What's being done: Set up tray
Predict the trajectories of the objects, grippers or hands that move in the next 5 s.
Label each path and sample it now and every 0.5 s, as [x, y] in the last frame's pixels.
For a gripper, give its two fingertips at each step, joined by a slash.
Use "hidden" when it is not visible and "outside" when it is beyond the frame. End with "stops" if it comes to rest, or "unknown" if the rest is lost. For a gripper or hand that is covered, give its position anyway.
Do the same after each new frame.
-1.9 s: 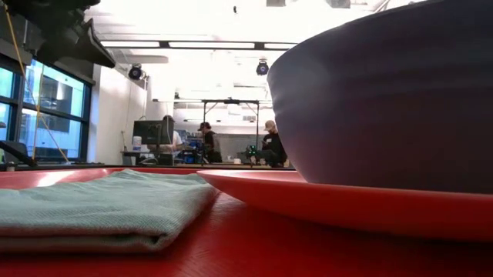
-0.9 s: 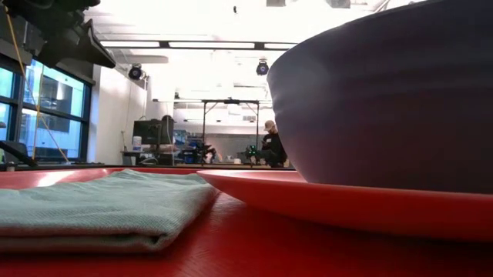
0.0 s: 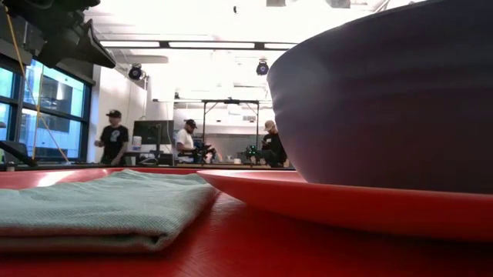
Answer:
robot's left gripper: [116, 64]/[115, 66] [116, 64]/[115, 66] [115, 64]/[115, 67] [115, 65]/[114, 68] [115, 66]/[114, 69] [115, 65]/[115, 67] [121, 64]/[120, 65] outside outside outside outside
robot's right gripper: [417, 184]/[418, 184] [417, 182]/[417, 182] [438, 159]/[438, 159] [416, 137]/[416, 137] [361, 57]/[361, 57] outside outside outside outside outside outside

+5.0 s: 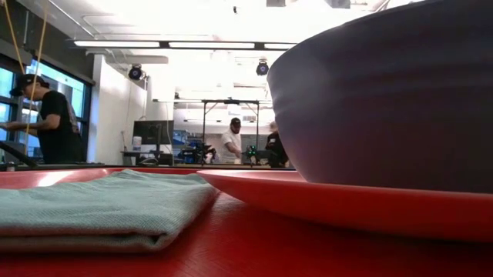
fork with teal and white handle: hidden hidden [226, 2] [225, 5] [218, 5] [211, 11] [209, 7] [205, 7] [200, 8] hidden hidden
robot's right gripper: outside outside outside outside outside [202, 1]/[202, 1] outside outside outside outside [310, 12]/[318, 9]

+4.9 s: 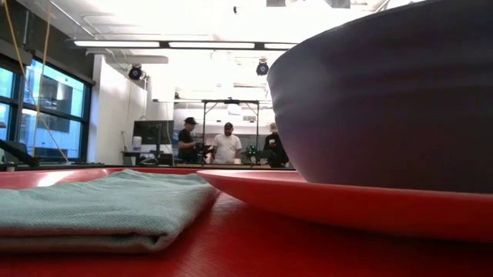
fork with teal and white handle: hidden hidden hidden [146, 42] [170, 55] [160, 45] [153, 67] [149, 97] [145, 127] [144, 132] [142, 149]
robot's left gripper: outside outside outside outside outside outside [181, 13]/[180, 11] [189, 35]/[188, 33] [183, 67]/[183, 65] [185, 81]/[181, 65] [191, 101]/[178, 53]
robot's right gripper: [303, 6]/[311, 3] [318, 22]/[325, 16] [322, 26]/[328, 19] [323, 26]/[329, 20] [327, 29]/[333, 23] stops

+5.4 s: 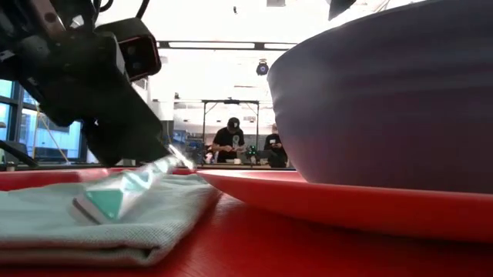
fork with teal and white handle: [137, 183] [132, 198] stops
robot's left gripper: [167, 161]/[153, 130] [186, 126]/[170, 96] [217, 59]/[218, 64] [192, 50]/[190, 61] [189, 56]/[185, 66] stops
robot's right gripper: [329, 27]/[334, 23] [330, 27]/[334, 23] [337, 33]/[341, 33] [358, 47]/[358, 48] [374, 111]/[369, 108] [368, 163]/[354, 157] [364, 166]/[346, 160] [364, 183]/[346, 178] [365, 187]/[351, 184] [365, 194]/[355, 192] [359, 190]/[357, 190]

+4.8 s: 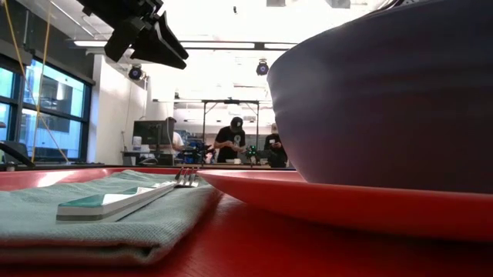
knife with dark handle: hidden hidden hidden [298, 25] [282, 22] [262, 48] [236, 62] [203, 63] [170, 65] [197, 65] [219, 80]
robot's left gripper: [189, 55]/[186, 66] [189, 55]/[186, 65] [189, 55]/[186, 65] [189, 56]/[187, 65] [190, 57]/[186, 66] [188, 61]/[183, 70] [190, 43]/[187, 50] [189, 8]/[186, 9] [190, 6]/[185, 6] [187, 15]/[178, 13] [190, 35]/[174, 30]
robot's right gripper: [364, 196]/[359, 195] [351, 172]/[349, 172] [300, 89]/[299, 89] [286, 3]/[285, 4] outside [257, 57]/[253, 56] [242, 66]/[237, 64] outside outside outside [218, 85]/[211, 84]

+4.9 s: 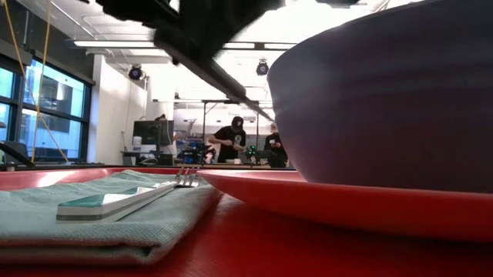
knife with dark handle: [216, 75] [233, 103] [248, 105] [262, 96] [258, 26] [253, 24] [247, 20] [241, 16] [239, 15] [240, 17] [235, 12]
robot's left gripper: [190, 29]/[176, 24] [200, 8]/outside [217, 5]/outside [215, 27]/[196, 12] [220, 7]/outside [224, 9]/outside [243, 22]/outside [241, 21]/outside [251, 17]/outside [245, 32]/outside [245, 19]/outside
robot's right gripper: [198, 75]/[192, 74] [235, 116]/[229, 115] [247, 115]/[242, 113] [267, 103]/[263, 101] [245, 32]/[240, 30] [241, 33]/[237, 31] [231, 23]/[226, 21] [227, 21]/[223, 18] [223, 19]/[218, 16] [222, 21]/[218, 19] [215, 23]/[210, 21]

